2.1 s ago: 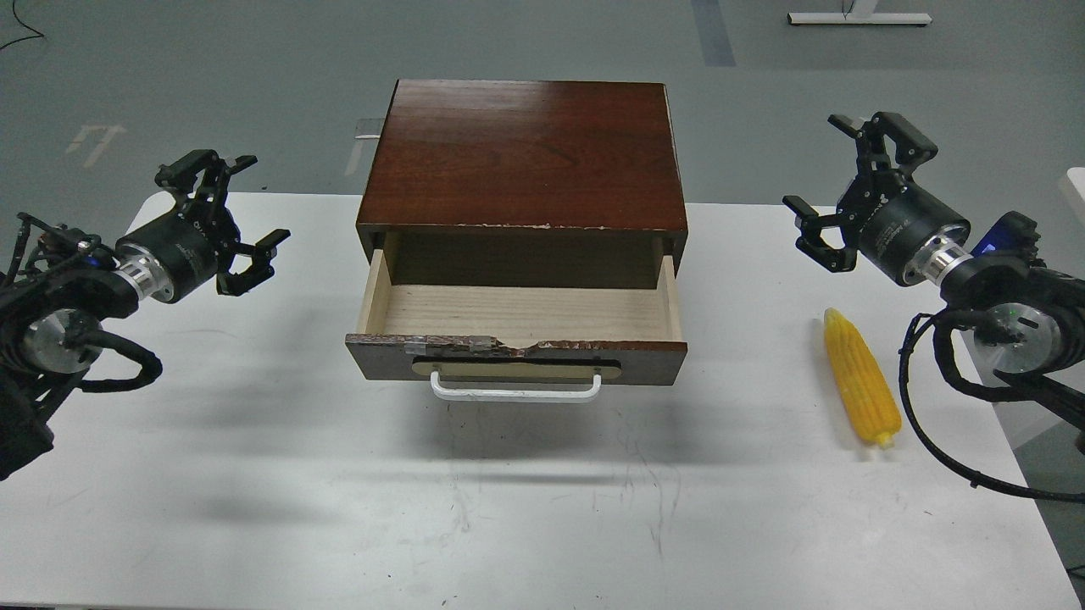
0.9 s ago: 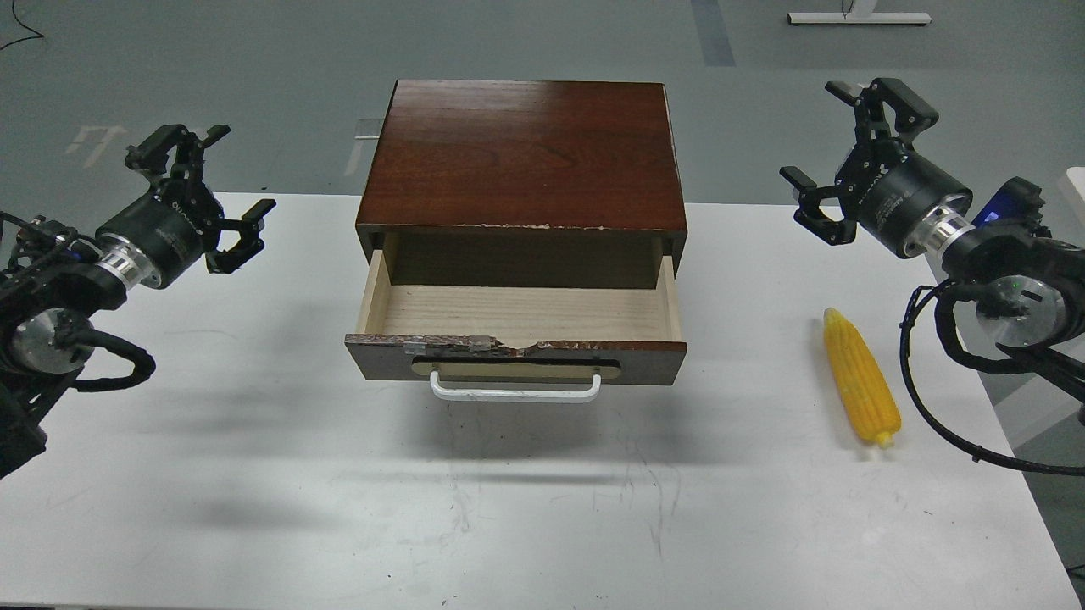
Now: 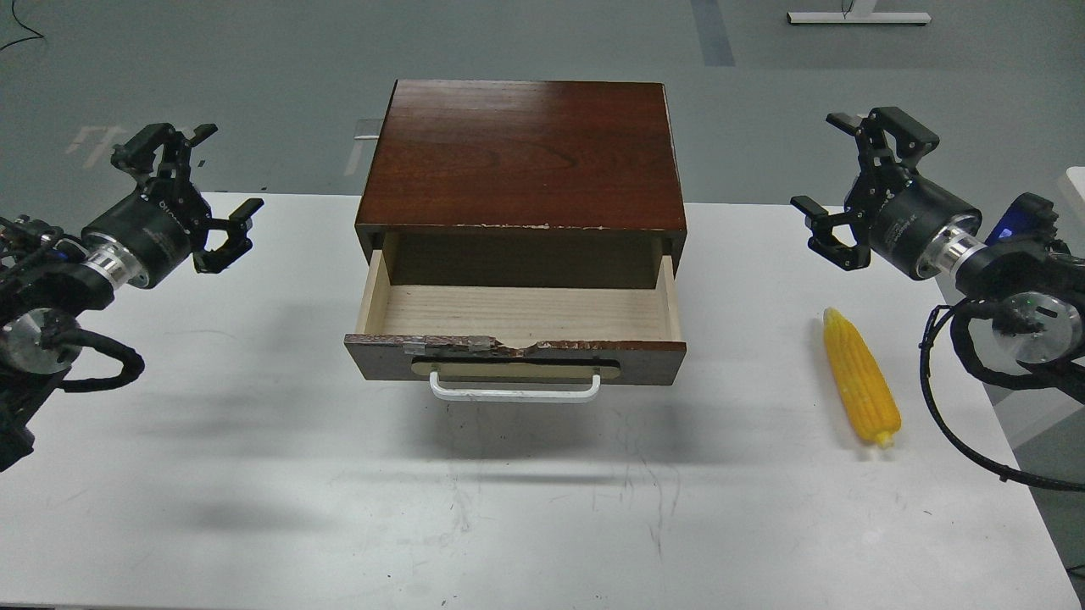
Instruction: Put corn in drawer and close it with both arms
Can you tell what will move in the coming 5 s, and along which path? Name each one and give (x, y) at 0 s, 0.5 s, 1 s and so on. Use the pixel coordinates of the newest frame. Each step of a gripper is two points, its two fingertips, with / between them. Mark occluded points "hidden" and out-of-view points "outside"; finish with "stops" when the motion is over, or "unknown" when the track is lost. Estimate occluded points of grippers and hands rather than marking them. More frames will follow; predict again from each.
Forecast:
yellow corn cob: (861, 378) (861, 378) (858, 377) (846, 346) (804, 219) (587, 173) (508, 268) (525, 299) (520, 310) stops
robot's left gripper: (203, 121)/(249, 189) (207, 130)/(252, 197) (213, 150)/(257, 215) (203, 163)/(246, 227) (202, 163)/(245, 227) (184, 158)/(229, 223) (153, 156)/(201, 221) (150, 153)/(199, 218) (148, 154)/(197, 219) (150, 131)/(199, 200) (295, 21)/(267, 47)
robot's right gripper: (833, 122)/(800, 195) (824, 257)/(870, 277) (850, 345)/(906, 347) (829, 389)/(831, 389) (811, 196)/(811, 196) (586, 213)/(587, 211) (542, 319)/(544, 236) (474, 250)/(497, 166) outside (903, 21)/(852, 109) (899, 144)/(858, 218)

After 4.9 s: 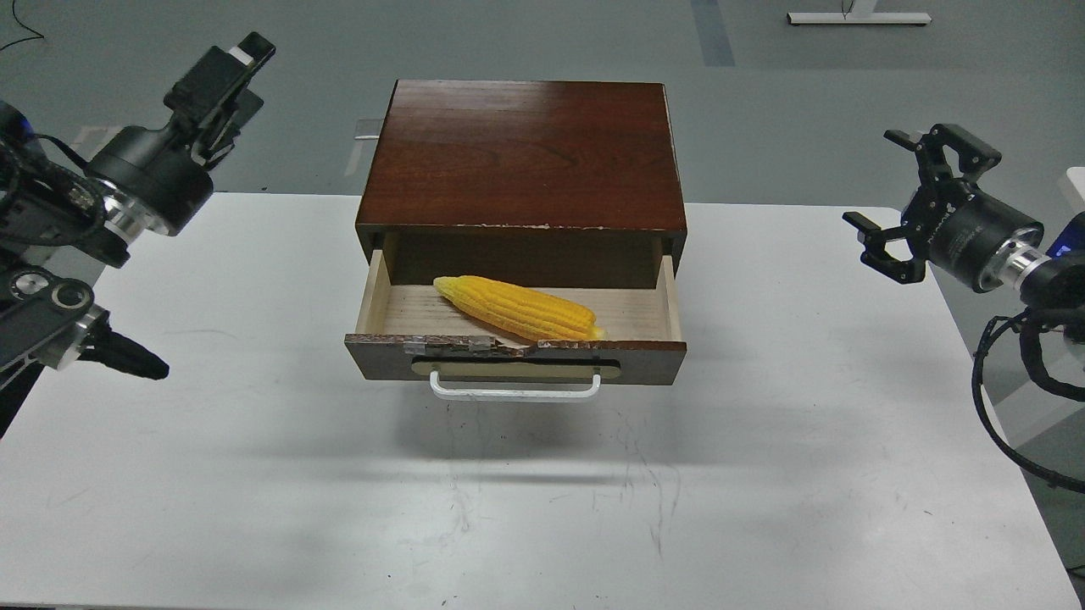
yellow corn cob: (520, 310) (520, 310) (520, 310) (520, 310) (520, 310) (520, 310) (520, 310) (528, 289) (528, 274) (527, 271) (530, 257)
wooden drawer with white handle: (517, 319) (517, 319) (517, 319) (517, 319) (517, 319) (517, 319) (517, 319) (517, 306) (517, 291) (517, 287) (520, 271)
robot's left gripper: (260, 31)/(254, 83) (477, 192)/(477, 192) (543, 334)/(543, 334) (564, 433)/(564, 433) (541, 460)/(541, 460) (520, 433)/(520, 433) (505, 412)/(505, 412) (497, 386)/(497, 386) (513, 370)/(513, 370) (518, 366)/(518, 366) (525, 345)/(525, 345)
robot's right gripper: (894, 135)/(852, 210) (924, 168)/(885, 239) (943, 192)/(913, 260) (921, 210)/(894, 276) (911, 220)/(886, 285) (912, 228)/(888, 292) (912, 235)/(888, 299) (903, 239)/(880, 302) (912, 239)/(889, 302) stops

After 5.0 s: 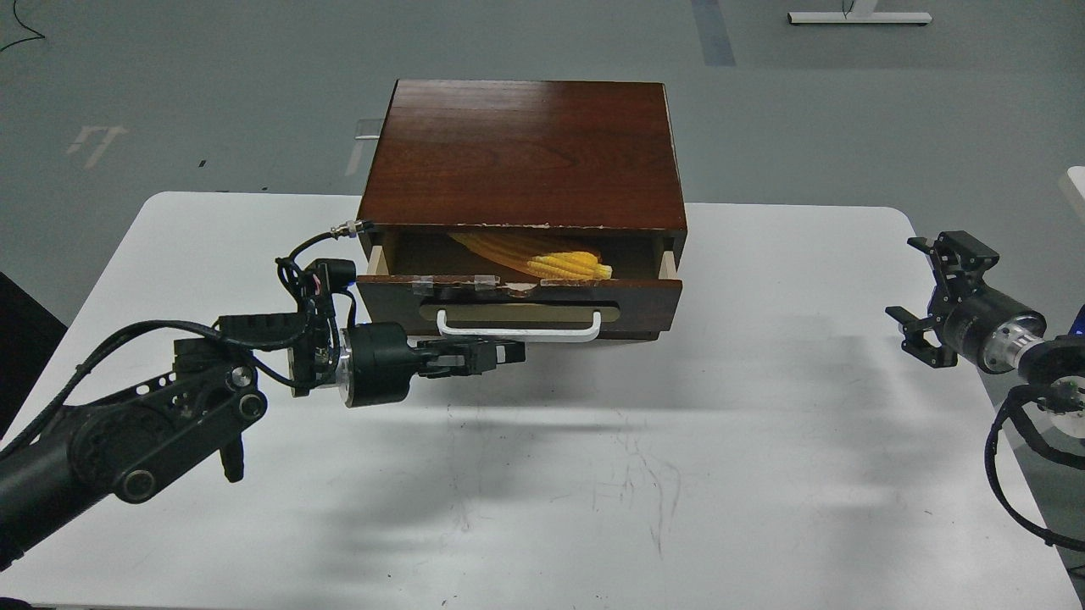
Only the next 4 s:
yellow corn cob: (531, 256) (531, 244) (531, 232) hidden hidden hidden hidden hidden hidden
wooden drawer with white handle: (520, 269) (520, 257) (520, 244) (520, 234) stops
robot's left gripper: (527, 343)/(527, 343) (543, 327)/(542, 327) (545, 313)/(545, 313) (550, 300)/(549, 300) (551, 293)/(549, 293) (552, 287)/(548, 288) (567, 303)/(546, 306) (556, 260)/(531, 279) outside/(290, 37)
robot's right gripper: (918, 244)/(895, 307) (925, 247)/(902, 310) (918, 250)/(897, 313) (915, 252)/(896, 315) (911, 252)/(891, 314) (911, 252)/(892, 314) (910, 253)/(891, 315) (912, 250)/(892, 312) (927, 95)/(885, 164)

